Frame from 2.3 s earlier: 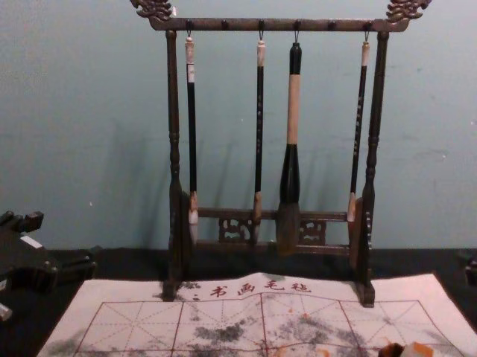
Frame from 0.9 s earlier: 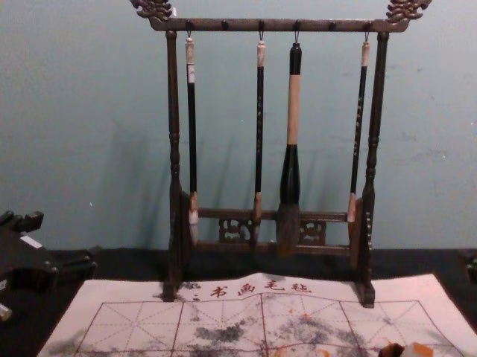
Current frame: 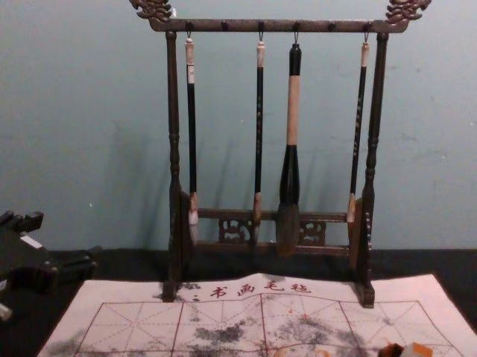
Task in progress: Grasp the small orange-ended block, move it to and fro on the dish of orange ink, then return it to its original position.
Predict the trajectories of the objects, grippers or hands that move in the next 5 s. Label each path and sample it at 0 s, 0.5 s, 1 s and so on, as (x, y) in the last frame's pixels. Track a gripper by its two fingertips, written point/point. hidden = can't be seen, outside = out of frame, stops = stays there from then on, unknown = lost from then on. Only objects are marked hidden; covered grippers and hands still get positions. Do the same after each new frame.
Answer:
small orange-ended block: (415, 353) (415, 353) (415, 353) (415, 353) (415, 353) (415, 353) (415, 353) (415, 353) (415, 353) (417, 334) (419, 311)
robot's right gripper: outside outside outside/(457, 321) outside/(449, 316) outside/(443, 315) outside/(443, 316) outside/(436, 324) (427, 350)/(433, 337) (430, 347)/(433, 340) (433, 334)/(437, 328) (440, 306)/(444, 300)

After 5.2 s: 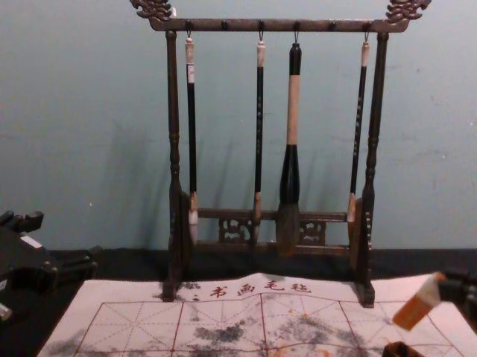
small orange-ended block: (420, 302) (387, 278) (352, 305) (317, 344) (302, 352) (288, 352) (287, 348) (300, 349) (293, 353) (270, 351) (273, 349)
robot's right gripper: (445, 284)/(449, 278) (420, 251)/(423, 245) (358, 275)/(361, 268) (334, 327)/(335, 318) outside/(312, 350) (295, 353)/(297, 344) (292, 341)/(294, 333) (314, 339)/(315, 331) outside/(309, 349) (275, 351)/(277, 342) (277, 332)/(279, 324)

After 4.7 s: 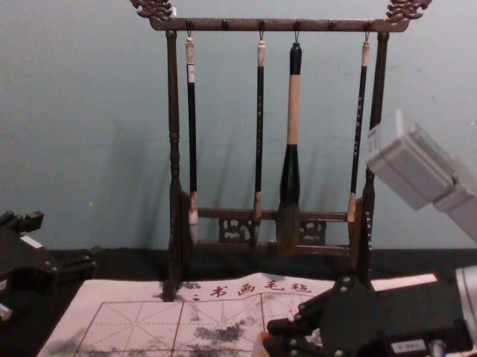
small orange-ended block: (261, 349) (282, 349) (303, 350) (285, 353) (266, 346) (271, 347) (281, 351) (285, 353) (272, 351) (284, 345) (300, 346)
robot's right gripper: (271, 341)/(273, 333) (288, 327)/(290, 320) (316, 341)/(318, 333) (295, 355)/(297, 346) (270, 336)/(272, 328) (291, 333)/(293, 325) (311, 348)/(312, 339) (296, 354)/(298, 346) (276, 346)/(278, 338) (292, 335)/(294, 327) (310, 343)/(311, 335)

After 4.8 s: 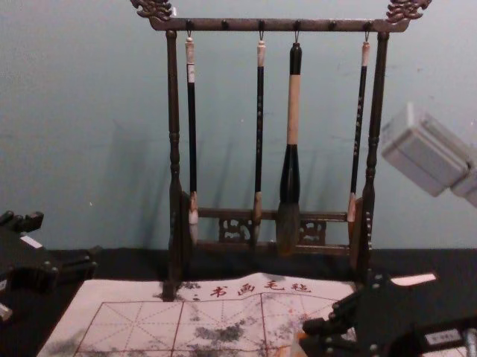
small orange-ended block: (299, 348) (302, 342) (326, 324) (362, 321) (398, 317) (418, 320) (417, 333) (416, 346) stops
robot's right gripper: (307, 341)/(308, 333) (311, 334)/(312, 326) (336, 301)/(338, 294) (402, 260)/(405, 255) (432, 274)/(435, 268) (434, 296)/(436, 290) (431, 313)/(434, 307) (426, 334)/(429, 328) (425, 343)/(427, 337) stops

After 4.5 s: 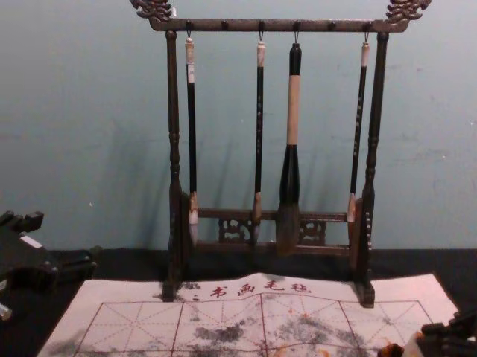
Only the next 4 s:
robot's right gripper: (425, 342)/(427, 336) (424, 343)/(428, 336) (415, 356)/(428, 325) (410, 356)/(434, 304) (419, 234)/(465, 200) outside outside stops

